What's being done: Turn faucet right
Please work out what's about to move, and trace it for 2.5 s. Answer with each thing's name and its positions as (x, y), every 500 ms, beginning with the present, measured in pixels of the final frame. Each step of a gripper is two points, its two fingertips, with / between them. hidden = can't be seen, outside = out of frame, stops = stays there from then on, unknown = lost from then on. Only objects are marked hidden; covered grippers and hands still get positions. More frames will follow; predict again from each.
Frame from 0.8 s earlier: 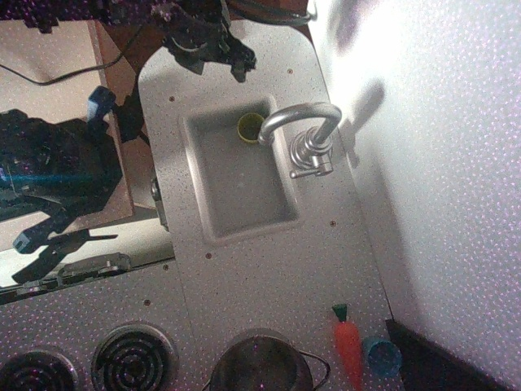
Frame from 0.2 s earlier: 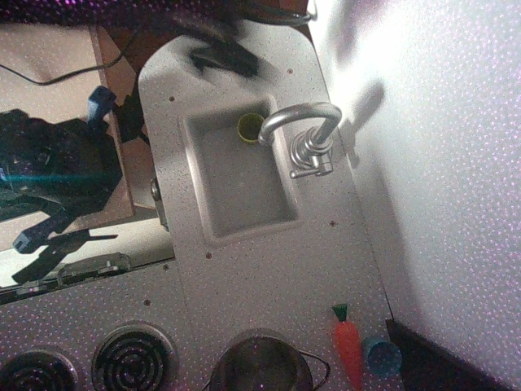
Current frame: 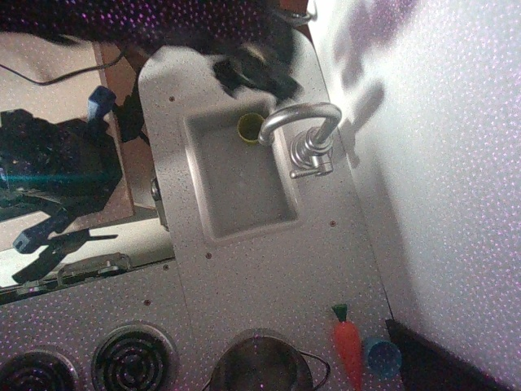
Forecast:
silver curved faucet spout: (304, 123) (306, 128) (310, 134) (316, 140) (323, 145) (326, 148)
black robot gripper: (279, 101)/(233, 96) (275, 122)/(227, 113) (272, 143)/(223, 131) (272, 162)/(222, 149) (278, 191)/(231, 176) (274, 223)/(230, 207)

